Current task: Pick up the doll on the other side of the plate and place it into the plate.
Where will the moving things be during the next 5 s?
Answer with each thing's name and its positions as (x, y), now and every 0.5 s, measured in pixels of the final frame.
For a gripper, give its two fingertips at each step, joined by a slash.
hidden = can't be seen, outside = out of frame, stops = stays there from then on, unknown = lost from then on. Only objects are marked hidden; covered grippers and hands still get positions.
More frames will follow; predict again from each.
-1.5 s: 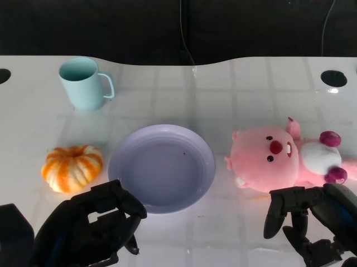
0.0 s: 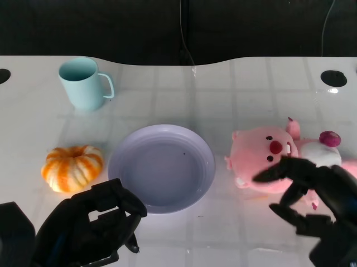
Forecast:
pink plush doll: (287, 160) (287, 160) (287, 160) (287, 158) (285, 153) (281, 146) (280, 145) (278, 142) (271, 129) (226, 136) (188, 143)
left gripper: (137, 251)/(144, 215) (135, 252)/(143, 216) (134, 252)/(142, 215) (134, 252)/(142, 215) (135, 253)/(143, 216) (138, 255)/(146, 219) (138, 255)/(146, 219) (138, 255)/(147, 219) (139, 255)/(147, 219) (144, 258)/(153, 221) (148, 257)/(156, 221)
right gripper: (271, 206)/(254, 179) (283, 183)/(293, 123) (294, 177)/(310, 119) (296, 176)/(310, 131) (294, 173)/(302, 137) (287, 164)/(295, 135) (287, 163)/(293, 133) (290, 161)/(293, 130) (287, 149)/(288, 112) (250, 148)/(241, 113) (212, 150)/(202, 118)

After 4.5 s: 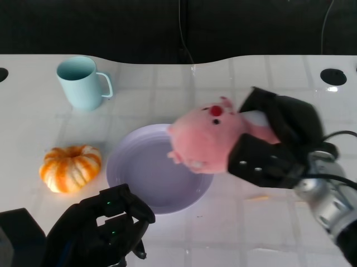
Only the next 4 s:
pink plush doll: (226, 136) (188, 143) (150, 150) stops
left gripper: (144, 258)/(153, 221) (148, 257)/(156, 221) (152, 256)/(160, 220) (151, 256)/(159, 220) (150, 255)/(158, 219) (150, 254)/(158, 218) (146, 252)/(155, 216) (143, 251)/(151, 215) (141, 254)/(150, 219)
right gripper: (250, 148)/(241, 113) (212, 150)/(202, 118) (174, 151)/(163, 123) (189, 166)/(173, 126) (204, 181)/(183, 128) (231, 206)/(205, 143) (259, 229)/(232, 195) (281, 224)/(261, 233) (283, 225)/(274, 233)

